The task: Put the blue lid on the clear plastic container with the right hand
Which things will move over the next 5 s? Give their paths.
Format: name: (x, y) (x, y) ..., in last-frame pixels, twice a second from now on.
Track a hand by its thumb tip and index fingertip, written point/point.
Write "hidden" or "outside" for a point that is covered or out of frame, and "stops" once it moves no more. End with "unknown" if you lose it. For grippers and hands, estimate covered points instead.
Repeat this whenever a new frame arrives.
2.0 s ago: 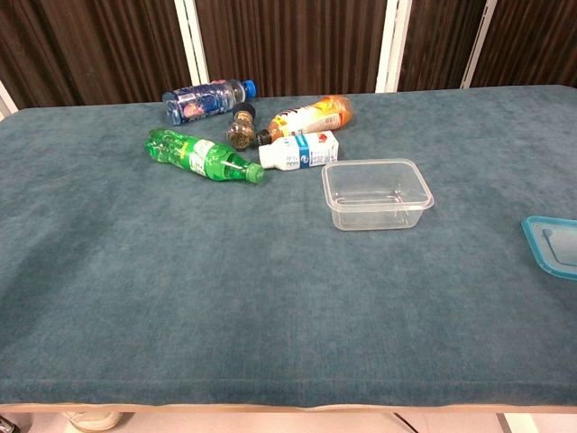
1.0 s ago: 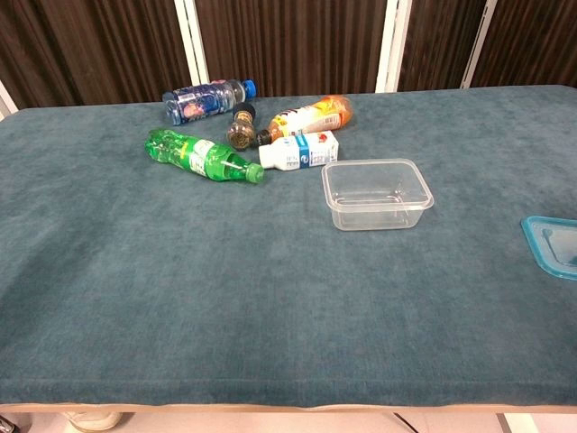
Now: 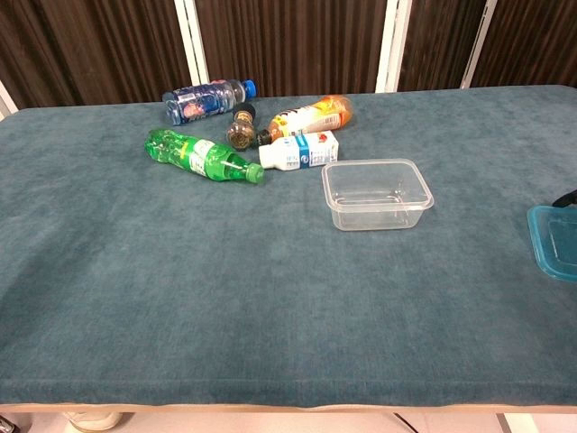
blue plastic lid: (575, 245) (574, 239) (542, 197) (457, 152) (385, 159) (367, 157) (369, 162) (372, 171) (374, 175) stops
five-fingered robot hand: (575, 284)/(554, 205) (575, 281)/(548, 198) (558, 247)/(515, 155) (473, 202)/(427, 108) (399, 204)/(355, 118) (380, 202)/(336, 116) (382, 206)/(339, 121) (387, 213)/(344, 130) (391, 210)/(347, 132) (394, 211)/(349, 133) (384, 177)/(353, 144)

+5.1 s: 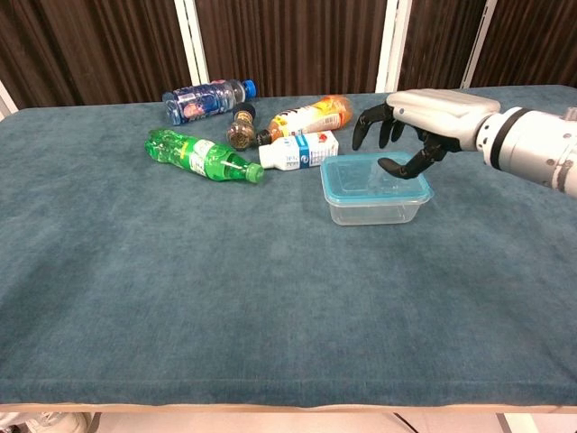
five-fingered robot hand: (379, 161)/(354, 149) (377, 175)/(352, 161) (378, 180)/(353, 167) (382, 179)/(357, 166) (387, 180)/(361, 165) (386, 180)/(359, 164) (365, 173)/(339, 156) (343, 174)/(318, 159) (343, 177)/(318, 167) (346, 177)/(319, 163) (349, 188)/(317, 168)

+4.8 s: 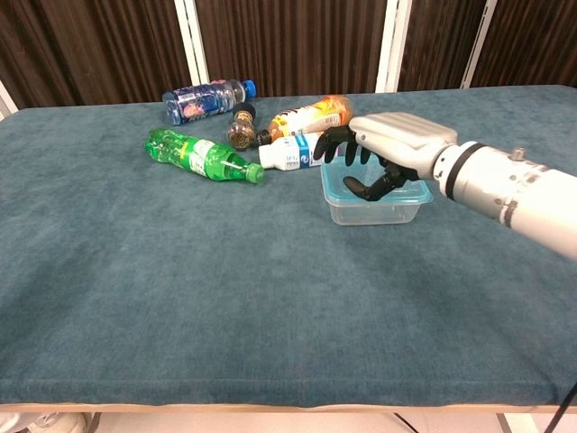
five-fingered robot hand: (344, 179)/(316, 159) (352, 197)/(318, 176) (353, 208)/(319, 188) (358, 208)/(324, 187) (362, 207)/(329, 185) (358, 207)/(325, 184) (353, 207)/(320, 185) (351, 210)/(318, 187) (353, 212)/(319, 190) (369, 193)/(331, 166) (503, 183)/(460, 102)

